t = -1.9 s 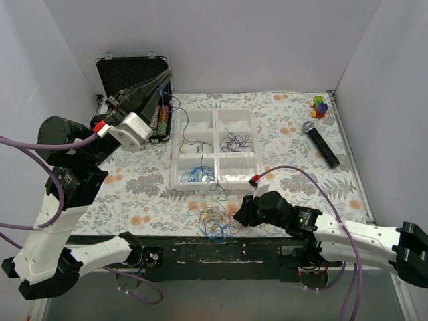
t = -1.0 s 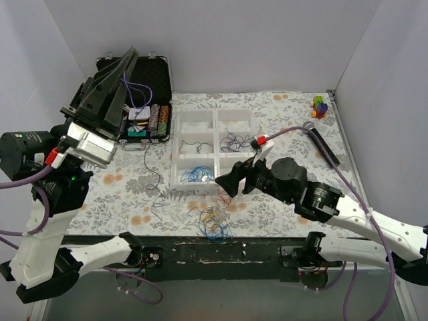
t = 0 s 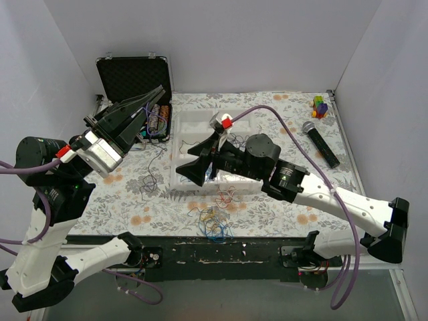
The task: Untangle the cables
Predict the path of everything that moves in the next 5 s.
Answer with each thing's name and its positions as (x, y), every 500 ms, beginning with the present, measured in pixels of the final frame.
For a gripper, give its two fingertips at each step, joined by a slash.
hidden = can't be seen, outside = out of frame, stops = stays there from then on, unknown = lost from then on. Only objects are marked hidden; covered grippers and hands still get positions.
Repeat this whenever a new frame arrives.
thin purple cable: (154, 148) (178, 151) (187, 136) (208, 124) (226, 113) (232, 108) (235, 111) (235, 124) (235, 135) (234, 135) (232, 137)
robot's left gripper: (164, 88)/(165, 89) (162, 91)/(164, 92) (162, 101)/(166, 106) (162, 114)/(184, 150) (141, 132)/(164, 167) (142, 138)/(164, 172) (142, 139)/(164, 173) (143, 139)/(165, 173) stops
robot's right gripper: (176, 168)/(187, 151) (170, 156)/(173, 151) (184, 146)/(184, 146) (211, 88)/(211, 88) (221, 85)/(221, 85) (227, 80)/(227, 80) (233, 70)/(233, 70) (232, 106)/(232, 106) (234, 122)/(234, 122) (237, 113)/(237, 113) (239, 126)/(239, 126)

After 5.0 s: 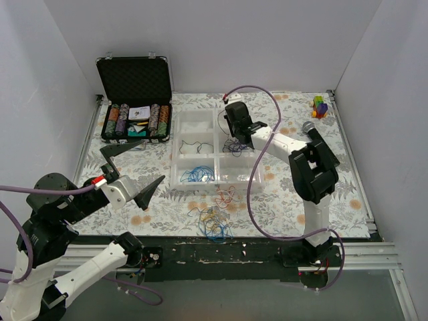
robot's right gripper: (239, 127)/(239, 127) (238, 132)/(238, 132) (227, 141)/(234, 138) (221, 124)/(229, 121) (207, 144)/(218, 137) (209, 143)/(216, 138) (212, 145)/(215, 143) (212, 146)/(215, 144) (212, 150)/(218, 145) (213, 149)/(216, 146) (214, 148)/(214, 148)

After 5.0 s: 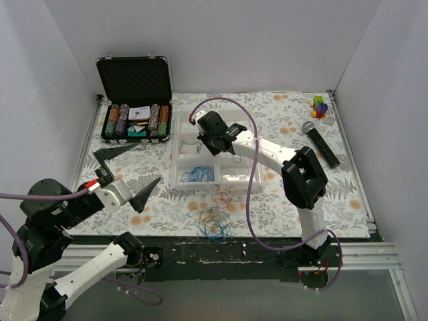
robot's right gripper: (215, 147)/(215, 147) (233, 135)/(233, 135) (211, 132)/(222, 126) (211, 135)/(221, 130) (213, 132)/(221, 129) (216, 130)/(216, 130) (231, 136)/(231, 136) (228, 133)/(235, 131) (203, 140)/(213, 132) (209, 141)/(212, 139) (229, 136)/(229, 136)

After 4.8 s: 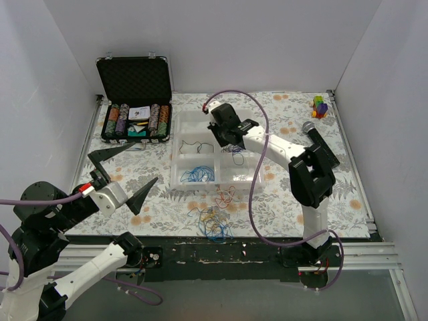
thin purple cable: (235, 147) (236, 147) (236, 146) (236, 146) (235, 145) (235, 143) stops
robot's right gripper: (222, 139)/(222, 139) (227, 140)/(227, 140) (222, 142)/(230, 138) (232, 135)/(242, 132) (242, 161)/(249, 158) (241, 156)/(241, 156) (236, 130)/(236, 130) (239, 151)/(239, 151) (233, 136)/(240, 134) (216, 116)/(225, 113) (221, 132)/(225, 130)

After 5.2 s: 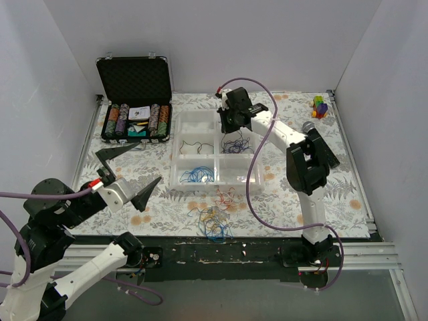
robot's right gripper: (223, 131)/(223, 131) (228, 134)/(228, 134) (231, 144)/(231, 144) (234, 145)/(234, 145) (233, 148)/(238, 147) (230, 123)/(238, 122) (237, 122)/(245, 121) (240, 115)/(248, 114) (239, 121)/(243, 120) (245, 130)/(245, 130) (239, 135)/(244, 135)

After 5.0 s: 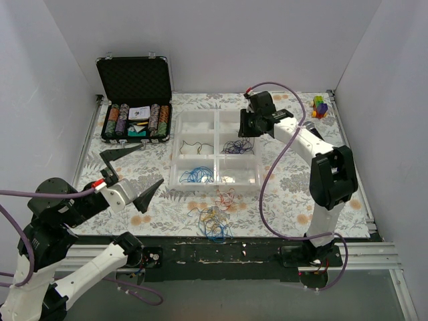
robot's left gripper: (144, 145)/(165, 178) (141, 146)/(162, 179) (140, 147)/(162, 180) (140, 147)/(162, 180) (140, 147)/(162, 180) (140, 147)/(162, 180) (144, 150)/(164, 183) (150, 156)/(168, 189) (160, 162)/(175, 194) stops
robot's right gripper: (239, 135)/(244, 134) (246, 125)/(256, 125) (250, 134)/(257, 134) (248, 139)/(248, 139) (228, 144)/(228, 144) (237, 143)/(237, 143) (232, 151)/(241, 152) (234, 137)/(247, 136) (238, 200)/(247, 195) (236, 198)/(243, 194) (236, 193)/(236, 193)

